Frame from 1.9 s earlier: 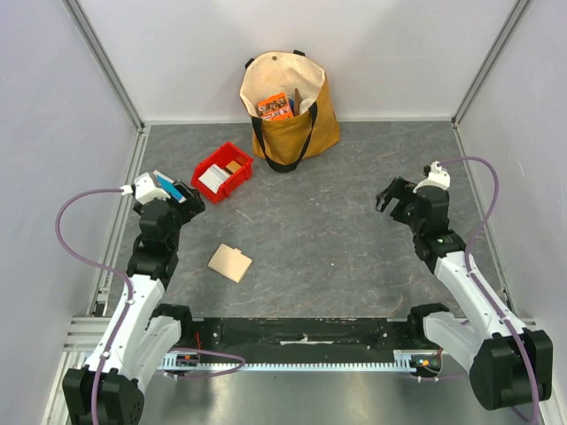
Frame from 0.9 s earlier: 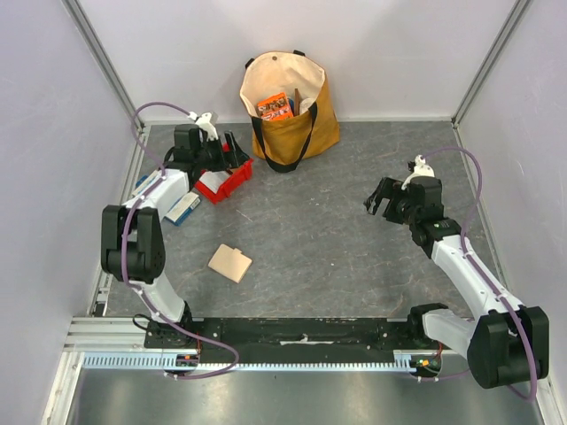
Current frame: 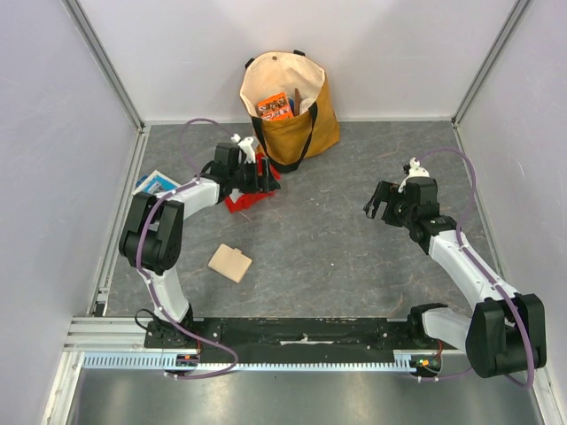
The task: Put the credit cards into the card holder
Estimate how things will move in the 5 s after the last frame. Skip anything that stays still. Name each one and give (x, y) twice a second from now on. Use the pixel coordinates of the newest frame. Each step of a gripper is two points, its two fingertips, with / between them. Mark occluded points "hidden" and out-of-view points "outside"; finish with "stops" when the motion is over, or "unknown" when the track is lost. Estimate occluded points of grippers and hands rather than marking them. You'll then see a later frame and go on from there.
red plastic bin: (251, 182) (275, 200) (298, 217) (306, 220) (305, 220) (303, 219) (306, 218) (311, 218) stops
beige card holder: (230, 263) (230, 263) (230, 263) (230, 263) (230, 263) (230, 263) (230, 263) (230, 263) (230, 263) (234, 264) (242, 258)
robot's left gripper: (263, 187)/(280, 188) (289, 209)/(306, 207) (322, 222)/(340, 220) (327, 220)/(347, 218) (273, 207)/(298, 202) (268, 213)/(288, 207) (282, 212)/(299, 206) (263, 203)/(283, 194) (205, 256)/(225, 238) (208, 264)/(221, 249) (215, 256)/(222, 247)
robot's right gripper: (366, 208)/(391, 214) (365, 215)/(389, 222) (361, 230)/(384, 238) (356, 241)/(376, 251) (325, 246)/(345, 255) (304, 227)/(322, 238) (305, 218)/(324, 230) (320, 216)/(343, 222) (254, 257)/(275, 249) (235, 261)/(250, 254) (243, 268)/(243, 268)

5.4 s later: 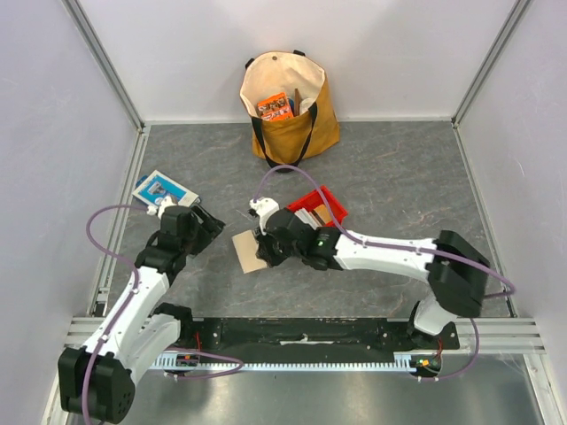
beige card holder: (250, 251) (268, 287) (269, 294) (270, 298) (270, 295) (270, 292) (271, 291) (272, 292) (274, 295) (280, 285) (283, 279)
robot's left gripper: (206, 240)/(222, 224) (194, 234)/(210, 217) (200, 234)/(216, 219) (236, 258)/(254, 250) (242, 288)/(260, 283) (256, 272)/(272, 267) (254, 285)/(269, 280) (259, 290)/(272, 287) (265, 298)/(272, 296) (274, 289)/(274, 289) (278, 280)/(278, 280)
robot's right gripper: (259, 254)/(259, 254) (273, 278)/(273, 278) (282, 308)/(287, 293) (283, 299)/(294, 295) (280, 311)/(290, 311) (281, 280)/(292, 281) (286, 287)/(293, 284) (277, 290)/(283, 286) (283, 295)/(288, 292) (286, 290)/(292, 285) (287, 279)/(292, 274)

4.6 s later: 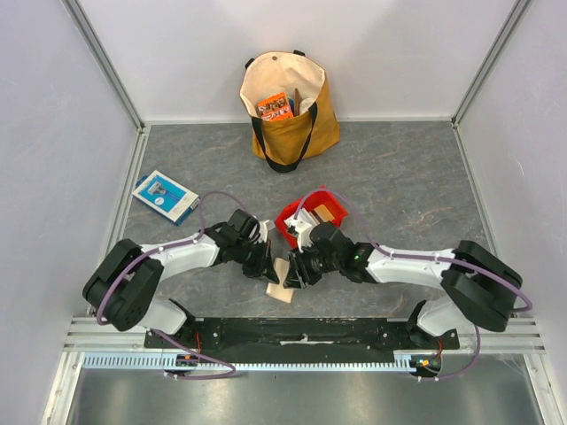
beige card holder: (283, 281) (283, 279) (281, 283) (279, 288) (276, 291) (275, 291) (274, 290) (273, 282) (270, 276) stops
robot's left gripper: (277, 282)/(277, 282) (278, 281)/(278, 281) (275, 285)/(275, 285) (272, 288)/(272, 288) (270, 290)/(270, 290) (269, 289)/(269, 289) (268, 286)/(268, 286) (265, 280)/(267, 280) (256, 272)/(268, 269) (262, 224)/(283, 218) (277, 210)/(295, 205)
robot's right gripper: (284, 285)/(290, 281) (288, 277)/(294, 271) (285, 284)/(287, 281) (281, 289)/(283, 286) (279, 294)/(281, 290) (279, 308)/(279, 308) (287, 306)/(288, 305) (293, 298)/(300, 292) (320, 273)/(338, 267) (324, 211)/(345, 218) (328, 210)/(347, 219)

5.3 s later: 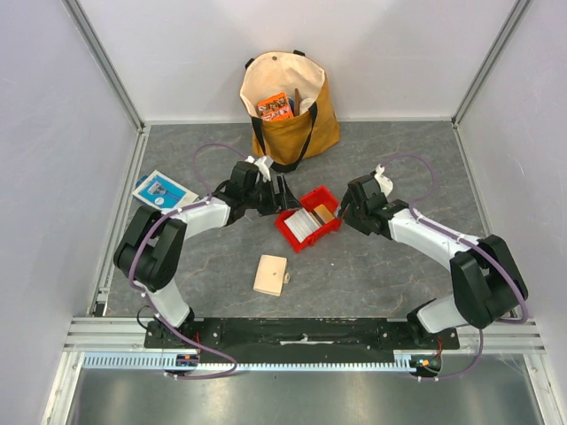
red plastic bin: (311, 218) (324, 221) (331, 222) stops
gold credit card: (323, 213) (336, 216) (343, 216) (344, 217) hidden hidden hidden hidden hidden (345, 217) (343, 217)
robot's left gripper: (284, 210)/(301, 206) (301, 216)/(317, 212) (302, 214)/(319, 211) (291, 231)/(301, 229) (303, 241)/(305, 241) (308, 242)/(308, 242) stops
robot's right gripper: (336, 214)/(353, 223) (355, 212)/(371, 221) (358, 204)/(379, 210) (324, 215)/(343, 210) (321, 222)/(340, 216) (317, 226)/(333, 220) (318, 226)/(334, 220) (321, 223)/(334, 219) (325, 221)/(333, 219) (327, 219)/(334, 218) (330, 216)/(333, 216)

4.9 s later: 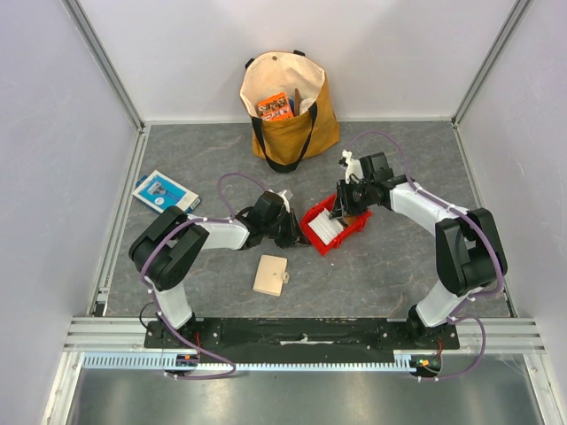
gold credit card: (343, 217) (340, 215) (338, 215) (338, 214) (340, 209) (337, 205) (284, 267) (287, 272) (291, 275) (287, 275) (280, 274)
robot's left gripper: (310, 243)/(310, 243) (310, 243)/(310, 243) (310, 243)/(310, 243) (310, 243)/(310, 243) (307, 243)/(312, 241) (283, 237)/(303, 232) (246, 266)/(249, 265) (250, 274)/(250, 274) (257, 271)/(257, 271) (259, 273)/(259, 273) (269, 275)/(269, 275)
robot's right gripper: (330, 217)/(333, 216) (335, 213)/(335, 213) (337, 213)/(337, 213) (338, 216)/(338, 216) (344, 212)/(344, 212) (339, 198)/(339, 198) (283, 266)/(283, 266) (287, 266)/(287, 266) (294, 270)/(294, 270) (290, 272)/(290, 272) (280, 269)/(280, 269)

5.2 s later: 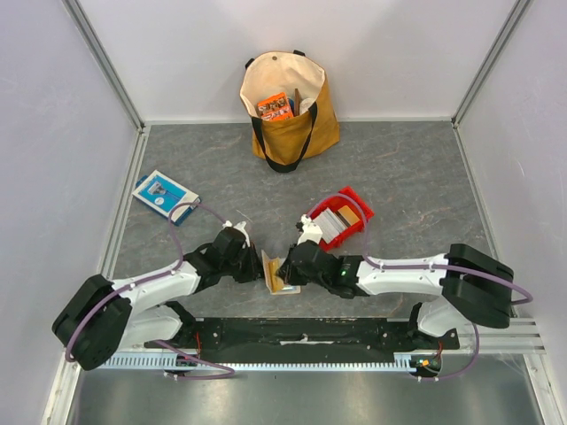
beige card holder: (280, 274) (273, 276) (267, 277) (267, 274) (271, 275) (273, 277) (277, 278) (282, 276) stops
gold credit card: (277, 274) (269, 280) (268, 277) (282, 266) (294, 262) (292, 266) (285, 269) (286, 272) stops
robot's left gripper: (267, 275)/(268, 275) (242, 273)/(257, 268) (243, 271)/(252, 268) (246, 274)/(246, 274) (250, 274)/(250, 274) (249, 279)/(249, 279) (257, 277)/(257, 277) (261, 277)/(261, 277) stops
robot's right gripper: (277, 272)/(277, 272) (268, 276)/(268, 276) (267, 276)/(267, 276) (288, 254)/(288, 254) (297, 262)/(297, 262) (293, 264)/(293, 264) (282, 265)/(282, 265) (292, 271)/(292, 271) stops

